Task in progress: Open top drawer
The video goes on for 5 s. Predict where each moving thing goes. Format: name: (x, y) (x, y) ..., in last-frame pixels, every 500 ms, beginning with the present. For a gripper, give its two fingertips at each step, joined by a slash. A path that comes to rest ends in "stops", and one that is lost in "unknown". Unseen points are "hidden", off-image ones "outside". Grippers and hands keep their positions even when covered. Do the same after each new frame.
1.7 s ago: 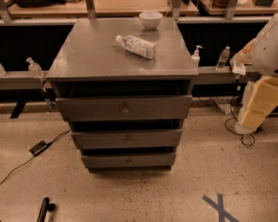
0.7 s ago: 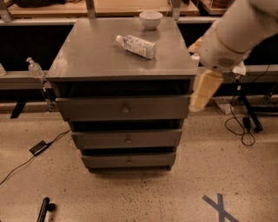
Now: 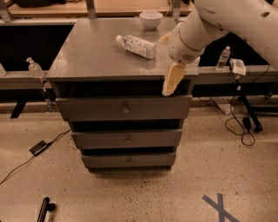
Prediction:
robot gripper with yellow fingers: (159, 40)/(165, 94) (159, 53)/(164, 103) (160, 73)/(165, 121) (161, 87)/(165, 133) (158, 87)/(161, 132) (153, 90)/(157, 133) (147, 91)/(152, 131) (143, 88)/(148, 125) (136, 88)/(140, 116) (133, 94)/(135, 110) (132, 95)/(134, 107)

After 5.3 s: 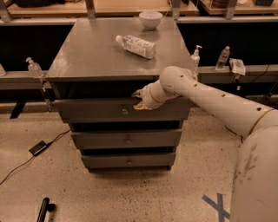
grey top drawer: (124, 104) (124, 105) (124, 107) (124, 109) stops
robot gripper with yellow fingers: (132, 95)/(134, 108) (133, 98)/(134, 110) (134, 100)/(135, 112) (137, 103)/(138, 114) (137, 103)/(138, 114) (137, 103)/(138, 115) (137, 104)/(139, 115) (138, 97)/(146, 129) (140, 96)/(148, 135) (142, 98)/(149, 136) (142, 103)/(146, 130)

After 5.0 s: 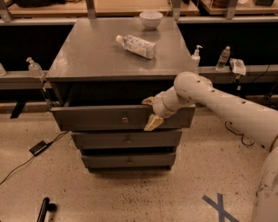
grey top drawer: (124, 109) (124, 109) (124, 109) (124, 110) (123, 117) (123, 120) stops
robot gripper with yellow fingers: (142, 103)/(146, 130) (142, 103)/(146, 130) (142, 103)/(146, 131) (143, 103)/(146, 133) (143, 118)/(144, 138) (142, 121)/(144, 145) (139, 123)/(142, 150) (139, 115)/(143, 139) (142, 108)/(144, 119) (146, 104)/(147, 108) (150, 109)/(151, 112)

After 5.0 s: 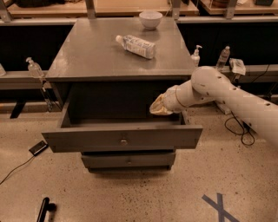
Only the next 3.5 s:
grey top drawer: (123, 121) (123, 121) (123, 121) (123, 125) (122, 128) stops
robot gripper with yellow fingers: (150, 109)/(151, 112) (150, 116)/(151, 119) (149, 121)/(150, 124) (150, 126)/(151, 129) (149, 130)/(150, 133) (151, 124)/(152, 128) (153, 119)/(154, 123) (156, 112)/(156, 116)

